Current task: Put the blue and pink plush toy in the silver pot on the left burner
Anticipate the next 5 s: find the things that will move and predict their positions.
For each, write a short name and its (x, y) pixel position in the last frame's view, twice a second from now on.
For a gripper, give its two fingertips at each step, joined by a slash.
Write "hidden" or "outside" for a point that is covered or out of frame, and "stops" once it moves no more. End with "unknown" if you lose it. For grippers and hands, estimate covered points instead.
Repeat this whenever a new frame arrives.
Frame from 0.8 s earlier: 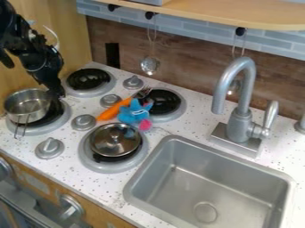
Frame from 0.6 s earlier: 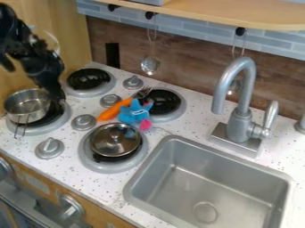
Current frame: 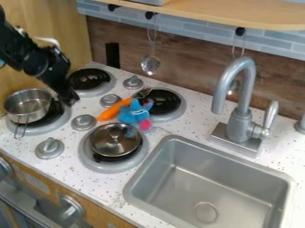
blue and pink plush toy: (136, 114) (136, 114) (136, 114) (136, 114) (136, 114) (136, 114) (127, 109) (110, 100) (97, 96) (79, 94) (33, 88)
black robot gripper: (70, 106)/(78, 99) (93, 103)/(103, 97) (113, 110)/(123, 105) (128, 114)/(138, 109) (132, 116)/(142, 107) (133, 119)/(145, 106) (121, 117)/(134, 102) (103, 108)/(117, 93) (86, 101)/(105, 89) (65, 96)/(88, 86) (23, 90)/(39, 81)

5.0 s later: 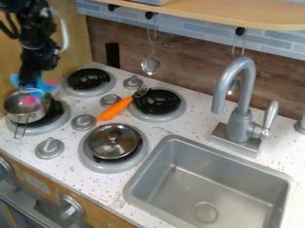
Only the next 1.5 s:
blue and pink plush toy: (33, 88) (23, 92) (24, 99) (27, 103)
black robot gripper: (23, 90)/(39, 81) (12, 92)/(27, 84) (13, 99)/(28, 92) (12, 105)/(33, 96)

